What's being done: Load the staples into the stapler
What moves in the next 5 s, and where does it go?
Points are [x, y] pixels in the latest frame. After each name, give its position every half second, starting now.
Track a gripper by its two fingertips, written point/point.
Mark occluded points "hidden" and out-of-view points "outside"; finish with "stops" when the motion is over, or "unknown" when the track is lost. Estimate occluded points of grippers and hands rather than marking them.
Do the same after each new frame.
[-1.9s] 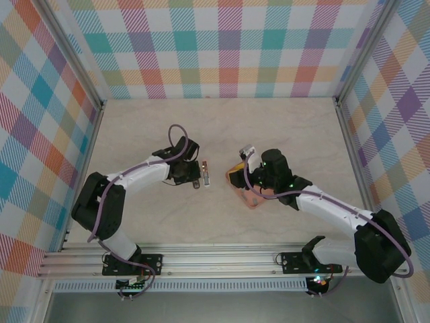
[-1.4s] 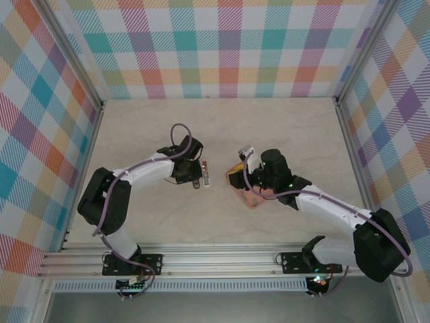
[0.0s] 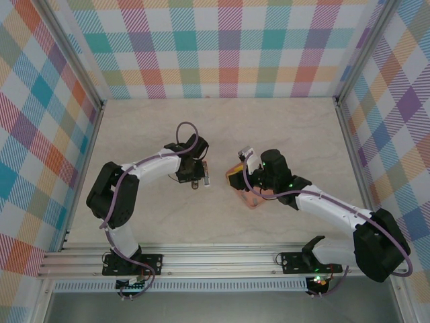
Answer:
robot's left gripper: [194, 178]/[196, 178] [192, 179]/[193, 179] [194, 177]/[196, 176] [194, 176]/[195, 176] [194, 178]/[195, 178] [194, 178]/[195, 178] [194, 178]/[195, 178] [193, 178]/[196, 178] [191, 177]/[198, 177] [185, 153]/[200, 152] [197, 157]/[206, 157]
robot's right gripper: [228, 176]/[234, 171] [228, 176]/[234, 171] [227, 177]/[234, 171] [228, 177]/[234, 171] [228, 177]/[234, 171] [228, 176]/[234, 171] [228, 176]/[234, 171] [228, 176]/[234, 171] [228, 176]/[234, 170] [227, 179]/[233, 173] [219, 187]/[224, 185]

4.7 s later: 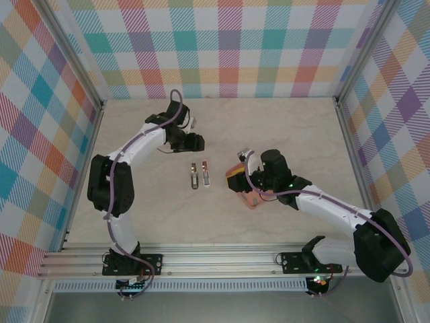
robot's left gripper: [189, 150]/[202, 149] [199, 159]/[207, 159] [200, 164]/[207, 164] [197, 175]/[202, 174] [189, 176]/[197, 174] [187, 182]/[193, 181] [188, 184]/[193, 183] [187, 168]/[198, 166] [202, 158]/[212, 156] [211, 158]/[219, 157] [213, 169]/[218, 169]
robot's right gripper: [226, 179]/[232, 175] [217, 189]/[222, 187] [214, 188]/[220, 187] [214, 188]/[220, 186] [214, 187]/[219, 186] [214, 187]/[220, 186] stops

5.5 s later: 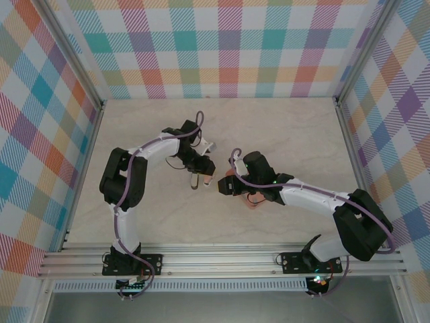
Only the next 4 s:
robot's left gripper: [209, 175]/[213, 176] [209, 177]/[212, 178] [209, 177]/[212, 178] [211, 174]/[216, 175] [208, 184]/[211, 185] [209, 184]/[214, 184] [192, 151]/[207, 155] [128, 164]/[152, 158] [134, 165]/[157, 162]
robot's right gripper: [217, 187]/[223, 185] [218, 186]/[224, 185] [220, 185]/[226, 184] [220, 185]/[226, 184] [221, 185]/[227, 184] [223, 184]/[229, 183] [240, 169]/[254, 166] [285, 161]/[309, 162] [285, 158]/[307, 159]

